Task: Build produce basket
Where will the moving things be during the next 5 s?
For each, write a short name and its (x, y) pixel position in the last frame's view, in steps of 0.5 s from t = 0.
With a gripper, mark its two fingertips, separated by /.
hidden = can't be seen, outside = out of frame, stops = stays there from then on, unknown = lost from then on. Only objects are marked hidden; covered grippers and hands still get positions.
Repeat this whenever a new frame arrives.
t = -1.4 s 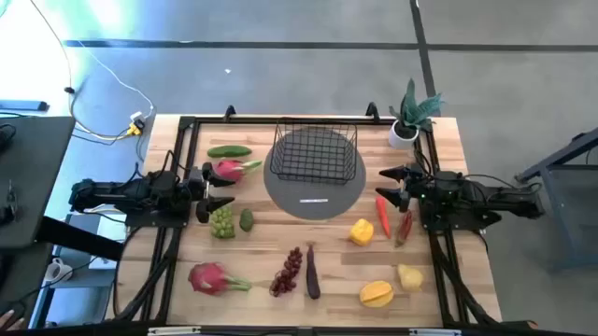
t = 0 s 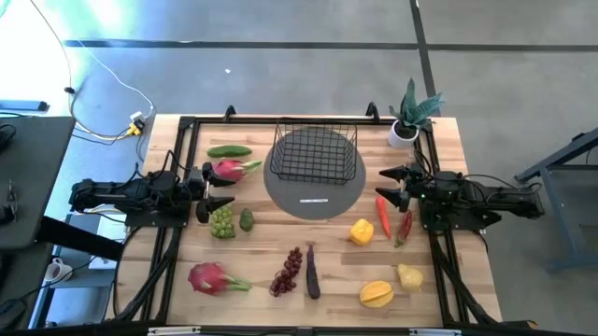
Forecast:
robot's right gripper: (375, 188)/(379, 173) (375, 188)/(379, 173) (375, 188)/(379, 173) (375, 188)/(379, 173) (375, 188)/(379, 173) (375, 188)/(378, 173) (375, 193)/(377, 176) (376, 205)/(375, 183) (380, 209)/(375, 189) (380, 216)/(376, 194) (378, 230)/(370, 206)

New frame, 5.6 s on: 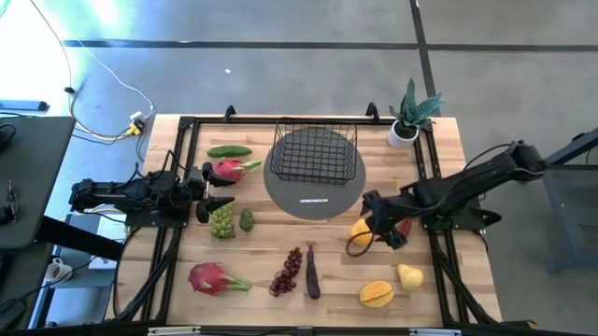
yellow bell pepper: (362, 232) (361, 232) (360, 232) (357, 226) (346, 192) (335, 158) (328, 139) (328, 142) (328, 145) (326, 149) (322, 151)
robot's right gripper: (373, 239)/(360, 217) (369, 242)/(355, 222) (365, 240)/(356, 224) (357, 240)/(353, 223) (325, 215)/(330, 196) (317, 170)/(329, 155) (326, 138)/(341, 129) (321, 149)/(335, 140) (323, 151)/(338, 143) stops

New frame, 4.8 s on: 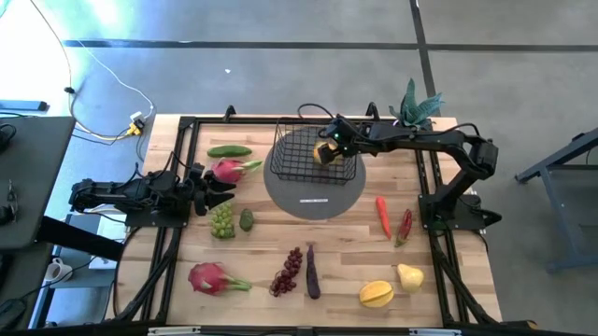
robot's left gripper: (236, 187)/(235, 196) (236, 185)/(235, 193) (234, 177)/(230, 184) (226, 166)/(224, 177) (228, 162)/(232, 175) (236, 154)/(242, 170) (242, 151)/(248, 166) (244, 155)/(248, 171) (243, 160)/(247, 175) (243, 161)/(247, 176) (243, 165)/(245, 171)
robot's right gripper: (323, 152)/(341, 145) (322, 153)/(341, 146) (319, 147)/(337, 140) (312, 152)/(329, 143) (306, 162)/(323, 152) (308, 164)/(323, 150) (320, 152)/(335, 139) (323, 155)/(339, 142) stops

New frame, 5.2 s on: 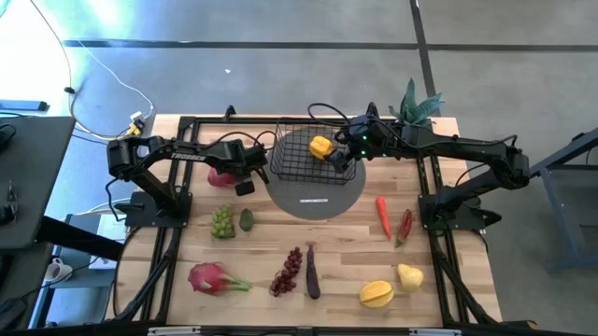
pink dragon fruit: (228, 174) (225, 178) (225, 179) (226, 173) (235, 162) (255, 145) (270, 138) (284, 133) (290, 135) (292, 138) (294, 140)
robot's left gripper: (244, 169)/(244, 171) (243, 176)/(243, 176) (244, 175)/(244, 175) (242, 162)/(242, 162) (248, 148)/(248, 148) (260, 129)/(260, 129) (269, 114)/(269, 114) (283, 116)/(283, 116) (290, 118)/(290, 118) (294, 123)/(295, 124) (294, 124)/(295, 124)

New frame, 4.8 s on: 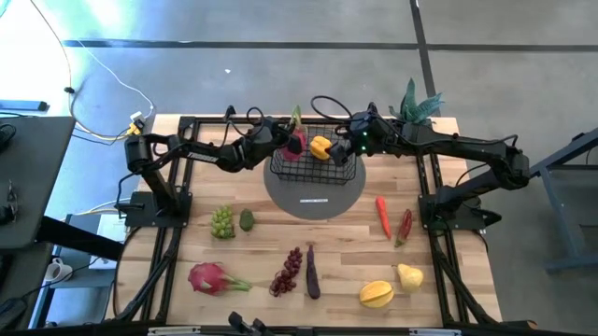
pink dragon fruit: (293, 140) (294, 140) (302, 144) (306, 145) (310, 146) stops
robot's left gripper: (294, 124)/(295, 124) (293, 124)/(296, 125) (292, 124)/(298, 126) (293, 114)/(299, 119) (270, 120)/(275, 126) (267, 144)/(270, 151) (264, 161)/(267, 169) (258, 176)/(259, 184) stops
robot's right gripper: (325, 150)/(342, 138) (328, 154)/(345, 141) (333, 158)/(350, 145) (336, 163)/(353, 152) (342, 179)/(361, 172) (356, 202)/(377, 195) (367, 209)/(391, 203) (378, 211)/(402, 202) (383, 218)/(403, 204) (384, 262)/(391, 239) (393, 291)/(388, 264)

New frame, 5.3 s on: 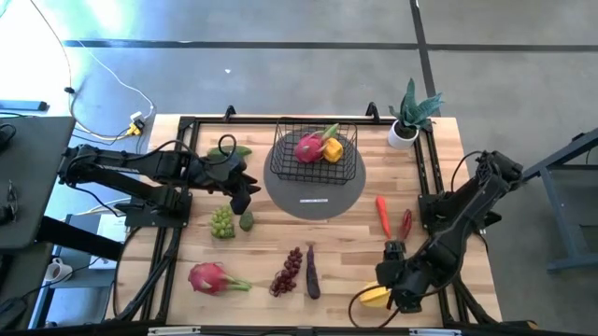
yellow starfruit: (377, 294) hidden hidden hidden (376, 294) (376, 294) (374, 294) (365, 290) (338, 273) (309, 239) (298, 216)
robot's right gripper: (389, 297)/(383, 270) (381, 302)/(376, 275) (379, 302)/(374, 276) (380, 303)/(375, 279) (379, 299)/(376, 282) (379, 297)/(377, 285) (377, 297)/(376, 286) (368, 294)/(368, 284) (340, 275)/(342, 266) (312, 240)/(316, 232) (301, 201)/(306, 194)

